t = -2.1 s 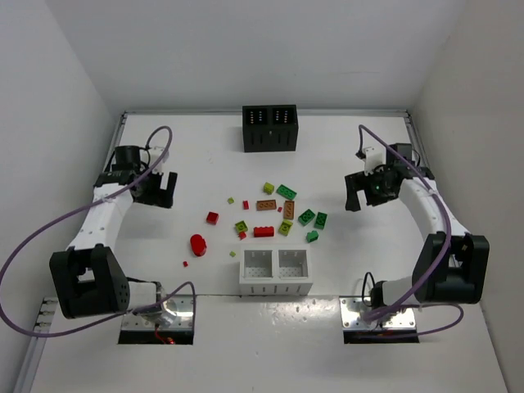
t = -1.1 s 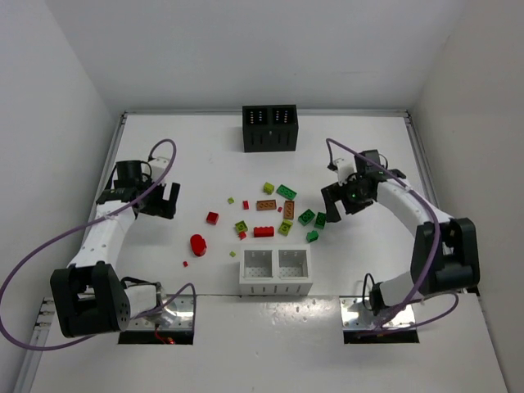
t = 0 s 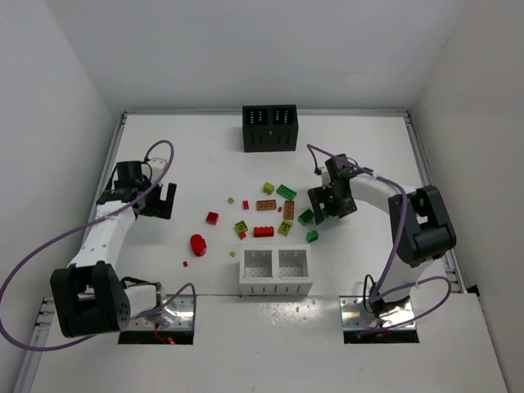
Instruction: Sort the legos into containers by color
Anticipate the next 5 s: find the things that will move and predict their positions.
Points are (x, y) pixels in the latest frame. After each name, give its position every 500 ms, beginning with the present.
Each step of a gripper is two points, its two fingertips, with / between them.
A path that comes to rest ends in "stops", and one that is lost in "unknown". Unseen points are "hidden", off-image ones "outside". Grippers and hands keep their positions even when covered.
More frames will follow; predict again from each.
dark green brick: (323, 215) (329, 213) (331, 222) (333, 223) (335, 223) hidden hidden hidden (288, 270) stops
robot's left gripper: (142, 206)/(169, 212) (141, 209)/(169, 214) (141, 210)/(169, 215) (141, 209)/(169, 216) (142, 209)/(169, 215) (149, 208)/(175, 215) (151, 207)/(177, 214) (152, 203)/(178, 211) (181, 202)/(200, 216) (222, 216)/(232, 229) (237, 217)/(241, 222)
robot's right gripper: (317, 223)/(339, 217) (314, 216)/(336, 209) (323, 217)/(332, 214) (326, 223)/(338, 218) (328, 223)/(336, 220) (298, 212)/(302, 204) (286, 260)/(285, 250) (288, 261)/(288, 250) (286, 260)/(287, 239) (300, 206)/(313, 197) (311, 193)/(324, 190)

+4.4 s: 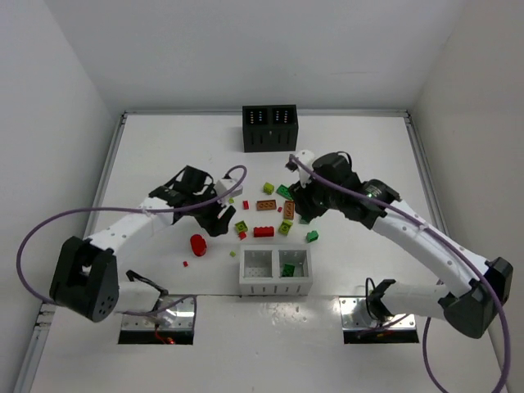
small dark green brick: (312, 236) (312, 236) (312, 236) (312, 236) (312, 236) (312, 236) (312, 236) (312, 236) (312, 236) hidden (314, 219)
square lime brick: (241, 227) (241, 227) (241, 226) (240, 218) (243, 225) (248, 239) (252, 253) (253, 262) (252, 270) (252, 276) (252, 276)
small red brick: (242, 235) (242, 235) (245, 235) (270, 236) (287, 241) (301, 248) (314, 254) stops
robot's left gripper: (217, 216)/(227, 231) (234, 215)/(239, 222) (242, 222)/(243, 224) (242, 220)/(242, 220) (239, 195)/(239, 195) (243, 231)/(243, 231) (256, 249)/(256, 249) (259, 238)/(257, 254) (237, 176)/(245, 196) (222, 170)/(233, 187) (211, 178)/(222, 191)
robot's right gripper: (296, 209)/(307, 199) (310, 196)/(324, 192) (311, 191)/(324, 188) (307, 196)/(319, 192) (311, 201)/(322, 197) (317, 211)/(331, 205) (320, 219)/(332, 211) (320, 232)/(329, 221) (314, 242)/(317, 227) (312, 239)/(313, 231) (317, 226)/(318, 220)

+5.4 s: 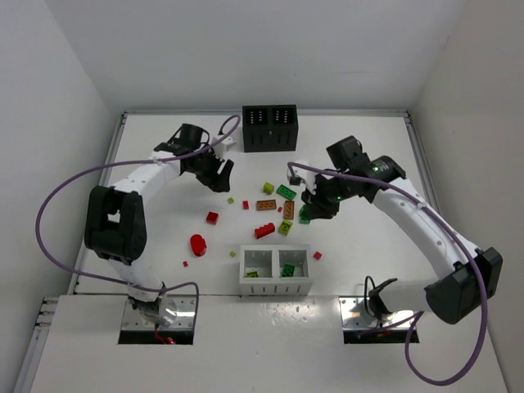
small dark green brick: (305, 214) (295, 244) (297, 264) stops
lime cube brick: (269, 188) (269, 188) (269, 188) hidden hidden (246, 182) (244, 228) (251, 256) (257, 264) (264, 270) (264, 270)
robot's left gripper: (218, 180)/(230, 190) (237, 174)/(248, 184) (257, 169)/(268, 182) (265, 181)/(275, 193) (268, 187)/(273, 192) (251, 176)/(256, 184) (240, 235)/(238, 247) (252, 252)/(249, 264) (255, 231)/(254, 257) (240, 195)/(249, 220) (215, 201)/(229, 221)
robot's right gripper: (308, 216)/(309, 210) (295, 250)/(294, 243) (297, 264)/(294, 251) (293, 253)/(293, 236) (302, 236)/(309, 219) (309, 219)/(326, 205) (297, 220)/(312, 211) (299, 217)/(317, 211) (297, 217)/(315, 212) (301, 221)/(312, 218) (301, 203)/(307, 199)

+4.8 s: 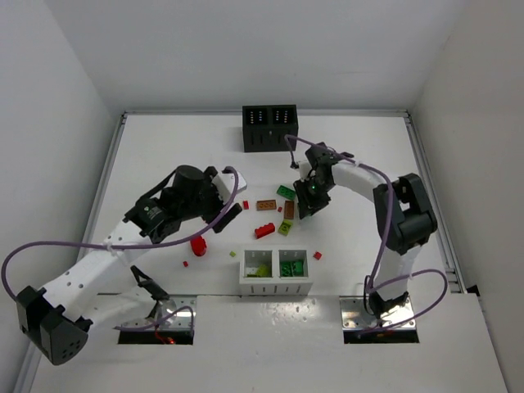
dark green brick: (306, 210) (292, 204) (288, 250) (289, 263) (290, 268) stops
robot's left gripper: (220, 191)/(235, 216) (218, 213)/(230, 231) (216, 188)/(234, 201) (218, 182)/(238, 191) (222, 188)/(235, 193) (228, 194)/(238, 199) (229, 196)/(236, 200) (230, 198)/(233, 200) (233, 192)/(236, 194) (252, 225)/(252, 229) (256, 255)/(254, 260)
robot's right gripper: (302, 217)/(309, 214) (296, 207)/(299, 200) (292, 256)/(292, 247) (299, 269)/(298, 255) (296, 267)/(295, 248) (296, 264)/(296, 245) (295, 261)/(295, 241) (294, 254)/(297, 235) (299, 221)/(314, 205) (298, 194)/(315, 186) (289, 187)/(304, 179)

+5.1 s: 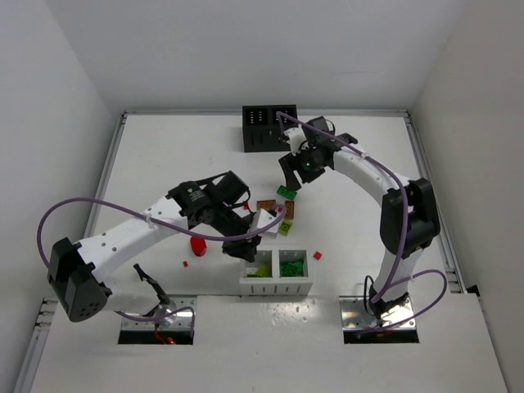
long green plate: (287, 192) (287, 192) (287, 192) (288, 191) (289, 190) (288, 192) (288, 192) (290, 193) (293, 202) (293, 236) (292, 259)
robot's left gripper: (256, 255)/(254, 261) (257, 234)/(255, 250) (226, 185)/(233, 197) (217, 188)/(225, 200) (212, 203)/(219, 214) (210, 202)/(217, 214) (209, 203)/(216, 214) (206, 220)/(211, 233) (210, 239)/(213, 252) (223, 235)/(227, 247) (228, 234)/(233, 246)
robot's right gripper: (288, 189)/(303, 180) (289, 194)/(300, 183) (285, 205)/(297, 191) (283, 197)/(294, 183) (280, 195)/(290, 183) (278, 191)/(289, 177) (282, 199)/(293, 186) (288, 195)/(292, 191) (295, 199)/(297, 191) (296, 247)/(294, 239) (297, 263)/(294, 255)

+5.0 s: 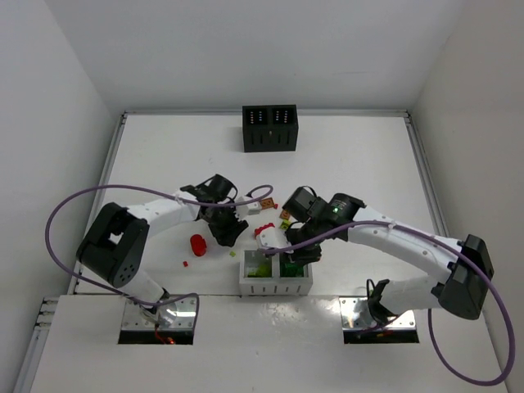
long green plate: (292, 259) (292, 267) (292, 271) stops
tiny lime piece: (232, 254) (232, 254) hidden hidden hidden (299, 243) stops
robot's left gripper: (228, 234)/(233, 246) (232, 239)/(236, 251) (230, 243)/(234, 255) (229, 245)/(233, 257) (231, 245)/(234, 255) (240, 238)/(245, 248) (270, 205)/(273, 211) (277, 213)/(280, 221) (279, 222)/(281, 230) (283, 224)/(285, 229) (285, 228)/(286, 229)
robot's right gripper: (297, 263)/(294, 255) (298, 264)/(292, 246) (296, 260)/(291, 242) (296, 258)/(291, 240) (298, 258)/(293, 240) (282, 238)/(287, 214) (278, 182)/(296, 165) (297, 166)/(320, 154) (304, 167)/(329, 159) (308, 171)/(332, 164) (305, 185)/(329, 173)

